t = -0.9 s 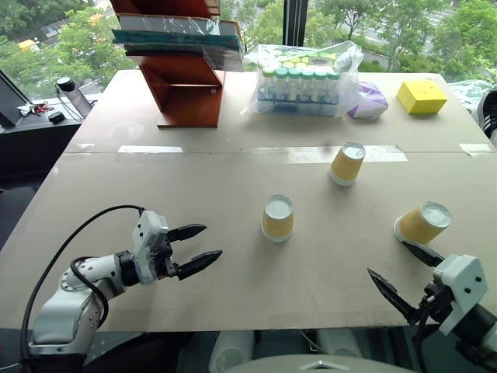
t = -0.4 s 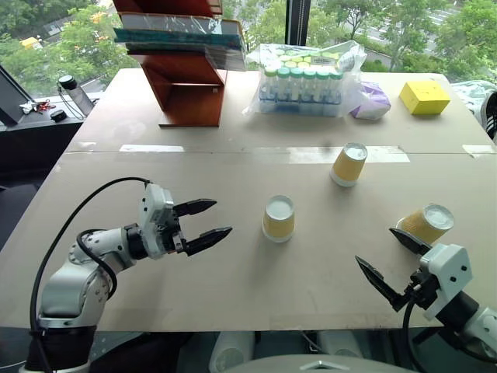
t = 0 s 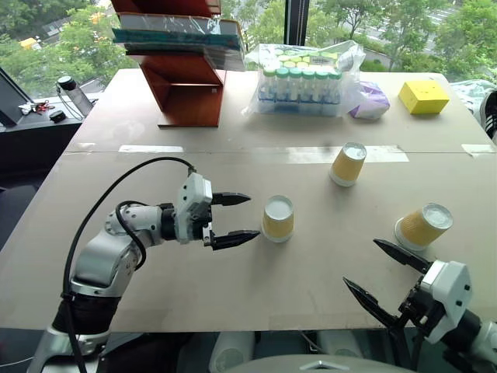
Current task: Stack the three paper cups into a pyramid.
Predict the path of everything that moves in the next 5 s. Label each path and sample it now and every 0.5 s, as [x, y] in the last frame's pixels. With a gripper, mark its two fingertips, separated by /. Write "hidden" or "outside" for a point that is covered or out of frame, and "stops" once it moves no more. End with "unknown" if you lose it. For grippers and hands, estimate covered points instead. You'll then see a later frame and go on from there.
yellow paper cup: [278, 218] [280, 220] [271, 208] [265, 216] [271, 221] [269, 231] stops
yellow paper cup: [422, 226] [422, 226] [422, 226] [422, 226] [422, 226] [422, 226] [422, 226] [424, 225] [395, 228] [345, 235] [306, 239]
left gripper: [252, 198]/[260, 232] [279, 201]/[283, 233] [272, 196]/[278, 217] [264, 205]/[271, 225] [270, 209]/[278, 230] [267, 210]/[276, 239] [258, 206]/[263, 242] [244, 213]/[245, 253] [233, 218]/[232, 259] [219, 223]/[218, 264] [208, 228]/[207, 268]
right gripper: [342, 277]/[373, 239] [340, 279]/[373, 243] [339, 276]/[373, 242] [337, 275]/[371, 240] [338, 274]/[372, 240] [356, 251]/[398, 225] [401, 221]/[447, 208] [416, 213]/[448, 209] [387, 220]/[412, 211] [337, 233]/[356, 214] [297, 242]/[311, 215]

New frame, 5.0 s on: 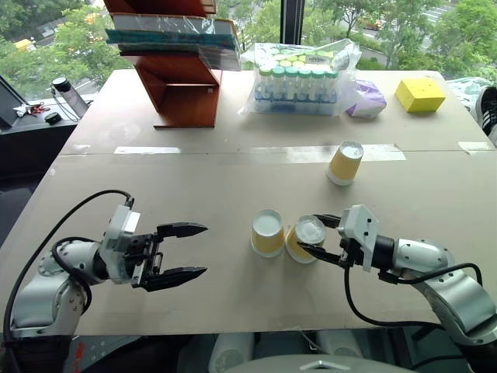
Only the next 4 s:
yellow paper cup: [346, 164] [346, 164] [346, 164] [345, 163] [347, 156] [308, 194] [290, 214] [287, 219] [286, 223]
left gripper: [208, 228]/[207, 268] [209, 225]/[210, 264] [212, 211]/[217, 246] [211, 195]/[220, 229] [211, 190]/[221, 223] [196, 186]/[203, 220] [193, 205]/[186, 245] [192, 203]/[186, 241] [191, 200]/[186, 238]
right gripper: [297, 242]/[311, 215] [295, 241]/[311, 204] [321, 185]/[345, 159] [336, 155]/[360, 142] [339, 149]/[360, 138] [303, 200]/[316, 166] [284, 220]/[294, 183] [289, 220]/[297, 175] [304, 218]/[313, 167]

